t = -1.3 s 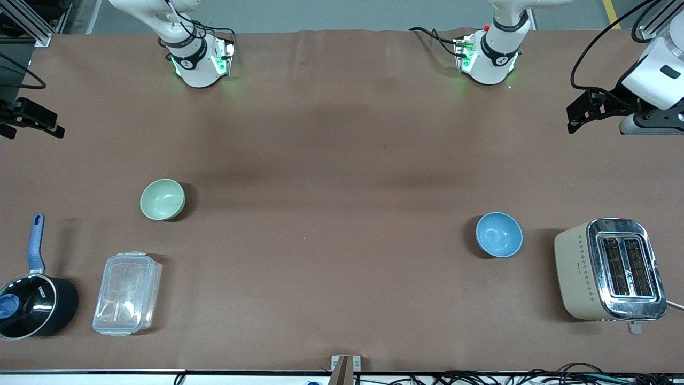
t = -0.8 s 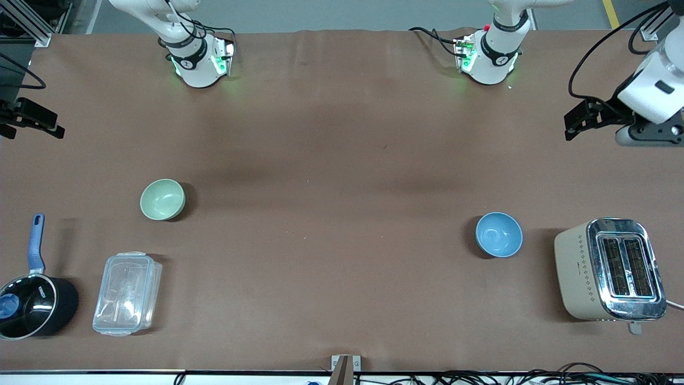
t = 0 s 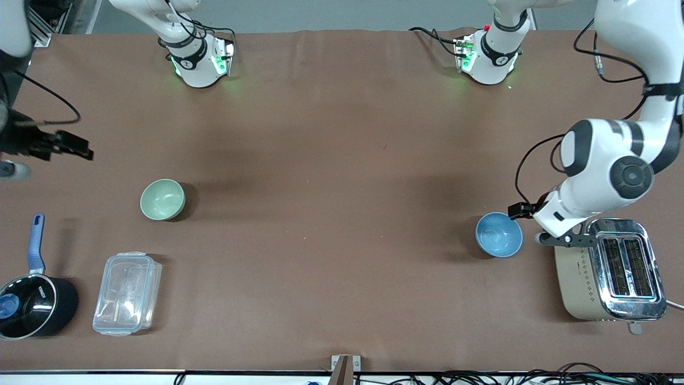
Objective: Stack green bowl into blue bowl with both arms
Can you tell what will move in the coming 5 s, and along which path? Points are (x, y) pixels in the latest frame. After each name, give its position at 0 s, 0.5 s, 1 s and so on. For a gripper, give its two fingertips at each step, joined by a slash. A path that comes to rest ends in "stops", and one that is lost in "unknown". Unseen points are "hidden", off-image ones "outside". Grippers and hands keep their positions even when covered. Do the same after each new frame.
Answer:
green bowl: (162, 200) (162, 200) (162, 200) (163, 200) (167, 197) (170, 185) (175, 178) (255, 181) (313, 184) (318, 185) (320, 186)
blue bowl: (499, 234) (499, 234) (492, 236) (454, 236) (387, 220) (330, 196) (317, 194) stops
robot's left gripper: (513, 217)/(546, 219) (503, 230)/(530, 230) (510, 235)/(518, 234) (481, 238)/(482, 238) (401, 213)/(402, 212) (342, 188)/(343, 188) (332, 206)/(346, 202) (410, 232)/(445, 220) (525, 203)/(568, 196) (555, 165)/(600, 165) (550, 139)/(594, 140)
robot's right gripper: (50, 156)/(90, 155) (108, 186)/(140, 185) (136, 194)/(165, 193) (136, 196)/(165, 193) (151, 194)/(166, 193) (148, 189)/(150, 189) (154, 179)/(156, 179) (236, 178)/(238, 178) (296, 179)/(297, 179) (302, 179)/(303, 179) (303, 179)/(304, 180)

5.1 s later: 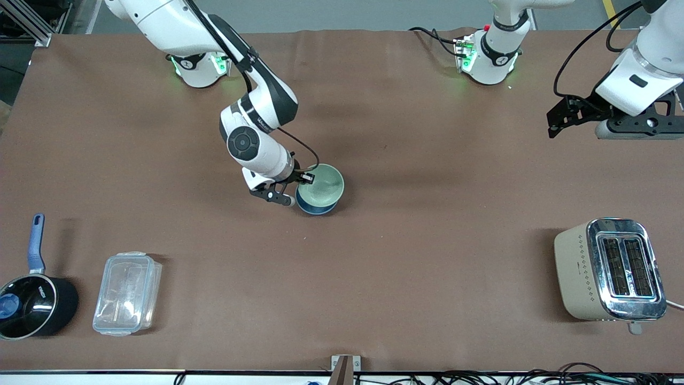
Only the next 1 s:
robot's left gripper: (550, 136)/(595, 136) (556, 127)/(600, 127) (561, 128)/(607, 128)
robot's right gripper: (303, 180)/(304, 181) (294, 181)/(308, 185) (232, 185)/(263, 194)

